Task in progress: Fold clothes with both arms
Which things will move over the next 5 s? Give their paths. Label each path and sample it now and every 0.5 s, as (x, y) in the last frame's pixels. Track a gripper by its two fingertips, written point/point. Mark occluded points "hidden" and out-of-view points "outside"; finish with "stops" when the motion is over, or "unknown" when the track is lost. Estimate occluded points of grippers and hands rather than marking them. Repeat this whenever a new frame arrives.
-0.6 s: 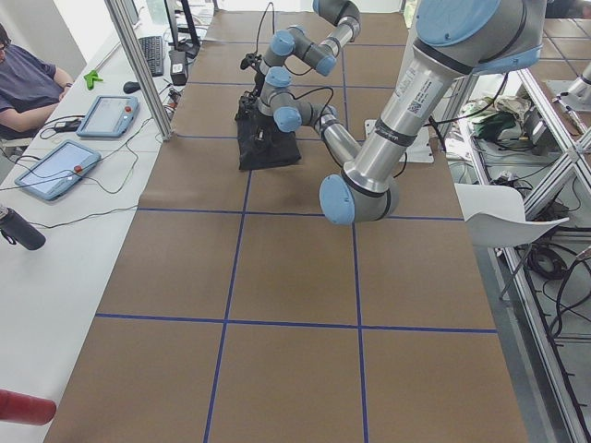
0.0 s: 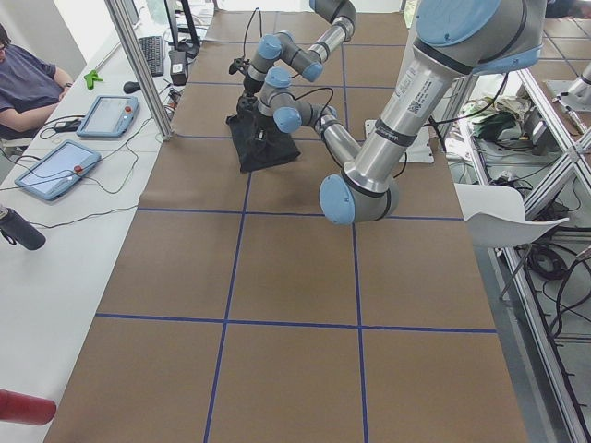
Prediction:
robot's left gripper: (256, 143)/(256, 143) (253, 145)/(255, 136) (248, 147)/(255, 131) (246, 151)/(254, 135) (245, 150)/(254, 134) (244, 148)/(254, 132) (247, 149)/(256, 132) (250, 152)/(259, 134) (249, 155)/(257, 137) (239, 181)/(245, 161) (230, 228)/(241, 207)
robot's right gripper: (240, 109)/(242, 108) (226, 114)/(232, 107) (228, 111)/(236, 101) (250, 128)/(256, 117) (254, 128)/(255, 126) (243, 126)/(243, 126) (224, 129)/(224, 129) (211, 121)/(211, 121) (210, 107)/(211, 105) (228, 69)/(231, 59) (255, 32)/(255, 22)

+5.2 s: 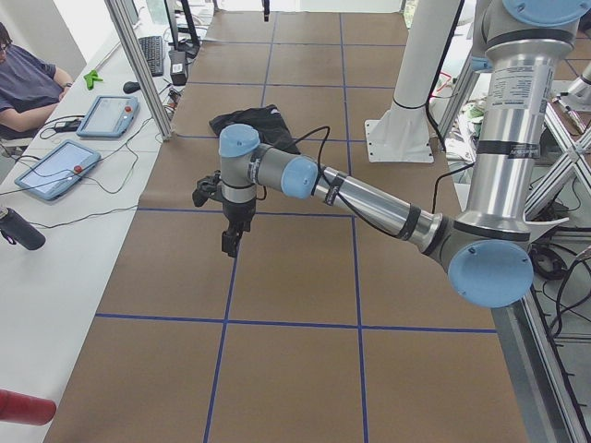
robot's left gripper: (233, 255)/(246, 231) (259, 312)/(272, 282) (263, 318)/(276, 287) (263, 317)/(276, 286) (262, 316)/(275, 285) (262, 315)/(275, 284) (261, 314)/(275, 284) (262, 315)/(275, 284) (263, 317)/(276, 286) stops
robot's right gripper: (266, 22)/(265, 13) (297, 11)/(295, 3) (307, 8)/(306, 1) stops

